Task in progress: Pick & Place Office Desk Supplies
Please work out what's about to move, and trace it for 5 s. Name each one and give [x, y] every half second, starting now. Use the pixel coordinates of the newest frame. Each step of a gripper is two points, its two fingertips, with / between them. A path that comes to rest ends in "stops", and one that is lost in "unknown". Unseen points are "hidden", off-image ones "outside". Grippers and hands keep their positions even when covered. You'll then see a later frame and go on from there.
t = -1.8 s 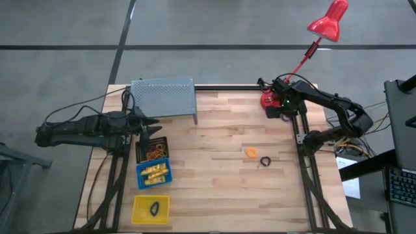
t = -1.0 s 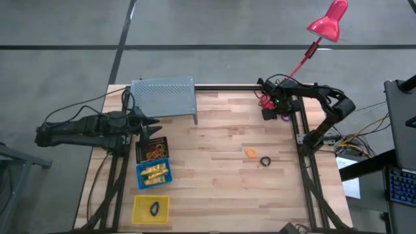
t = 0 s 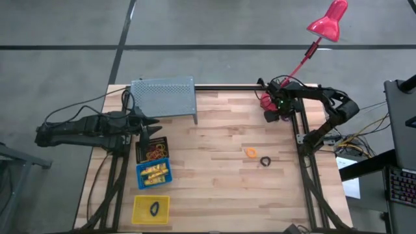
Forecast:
purple hair tie: [285, 117] [278, 122] [267, 127] [258, 131] [255, 132] [255, 132] hidden hidden [213, 153] [194, 168] [175, 184]
robot's right gripper: [275, 122]/[282, 120] [267, 126]/[274, 124] [254, 130]/[261, 128] [247, 135]/[253, 133] [247, 137]/[251, 135] [250, 135]/[251, 134] [247, 132]/[248, 132] [231, 130]/[231, 129] [215, 153]/[215, 152] [197, 174]/[197, 173] [173, 190]/[173, 189]

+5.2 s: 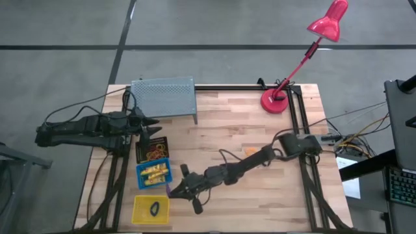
purple hair tie: [168, 190] [165, 198] [161, 205] [159, 207] stops
robot's right gripper: [169, 196]/[169, 195] [165, 207]/[165, 206] [162, 212]/[162, 210] [163, 213]/[162, 212] [163, 212]/[162, 211] [161, 213]/[160, 210] [162, 215]/[160, 209] [163, 215]/[161, 209] [155, 204]/[155, 197] [179, 188]/[179, 181] [234, 164]/[236, 159]

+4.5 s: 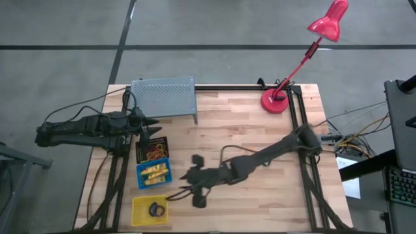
robot's right gripper: [179, 188]/[179, 181] [234, 164]/[236, 159] [248, 155]/[251, 151] [245, 153]/[248, 150] [244, 153]/[247, 150] [243, 153]/[245, 151] [243, 152]/[244, 151] [242, 152]/[242, 151] [246, 151]/[248, 149] [248, 159]/[251, 154] [247, 160]/[249, 155]

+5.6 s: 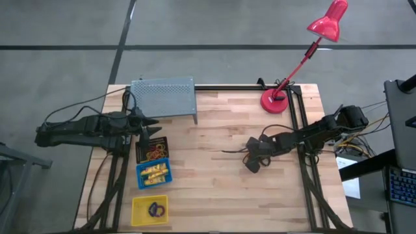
orange hair tie: [248, 158] [238, 166] [227, 175] [217, 182] [208, 189] [203, 193] stops
robot's right gripper: [248, 157]/[249, 156] [240, 161]/[240, 160] [227, 173]/[227, 173] [215, 189]/[215, 189] [205, 196]/[205, 195] [204, 196]/[204, 195] [204, 198]/[204, 191] [208, 175]/[209, 167] [243, 154]/[242, 146] [262, 147]/[261, 140] [263, 151]/[261, 144]

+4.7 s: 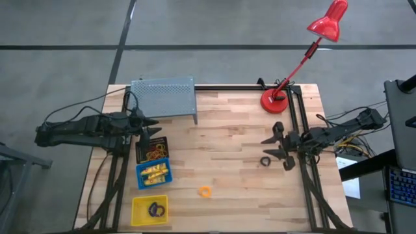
robot's left gripper: [159, 122]/[162, 129] [159, 122]/[162, 129] [158, 123]/[161, 129] [167, 127]/[167, 134] [189, 149]/[189, 158] [194, 174]/[195, 182] [197, 181]/[199, 188] [202, 181]/[204, 188] [204, 182]/[205, 189] stops

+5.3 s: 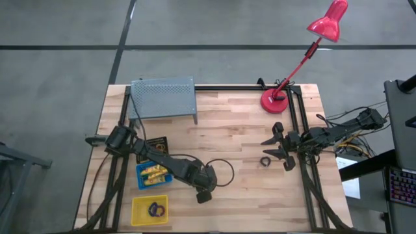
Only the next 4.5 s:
robot's left gripper: [205, 185]/[205, 186] [195, 186]/[195, 187] [168, 183]/[169, 185] [154, 194]/[155, 195] [150, 202]/[151, 203] [148, 202]/[152, 206] [147, 204]/[153, 209] [170, 184]/[169, 193] [190, 156]/[187, 165] [191, 147]/[189, 156]

